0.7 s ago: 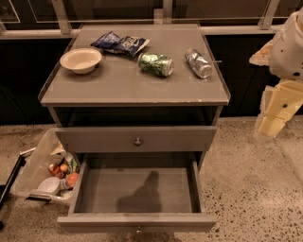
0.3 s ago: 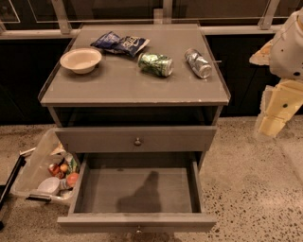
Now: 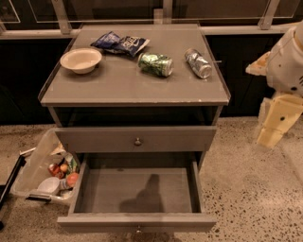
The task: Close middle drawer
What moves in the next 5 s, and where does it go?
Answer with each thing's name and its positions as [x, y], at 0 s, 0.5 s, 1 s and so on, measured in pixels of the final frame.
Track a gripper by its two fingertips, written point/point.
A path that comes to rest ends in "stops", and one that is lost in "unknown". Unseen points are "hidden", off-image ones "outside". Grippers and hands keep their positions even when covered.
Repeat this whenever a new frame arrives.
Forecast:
robot gripper: [246, 70]/[261, 148] [238, 103]/[254, 180] [230, 136]/[240, 197] [225, 166]/[229, 191] [222, 179]/[223, 189] [213, 186]/[215, 192] [195, 197]/[196, 201] [191, 203]/[192, 207] [191, 206]/[191, 210] [191, 207]/[192, 210] [188, 211]/[189, 215]

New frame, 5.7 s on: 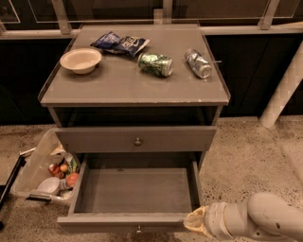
grey wooden drawer with knob: [138, 193] [138, 193] [138, 193] [138, 192] [138, 190] [138, 190] [138, 190] [138, 189] [139, 181] [139, 178] [139, 172]
robot gripper: [184, 221]/[185, 225] [178, 229]/[179, 232] [174, 234]/[175, 238] [174, 232]/[175, 236] [174, 230]/[174, 233] [174, 228]/[175, 237] [175, 226]/[175, 240] [176, 222]/[176, 240] [183, 208]/[180, 240] [181, 201]/[174, 240] [177, 191]/[170, 225]

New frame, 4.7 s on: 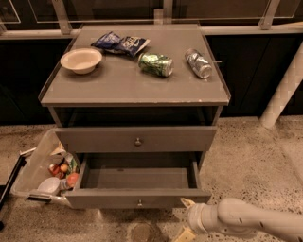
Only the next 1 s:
grey wooden drawer with knob: [139, 177] [139, 170] [139, 163]
robot gripper: [181, 199]/[172, 240] [175, 188]/[168, 217] [170, 176]/[164, 191]

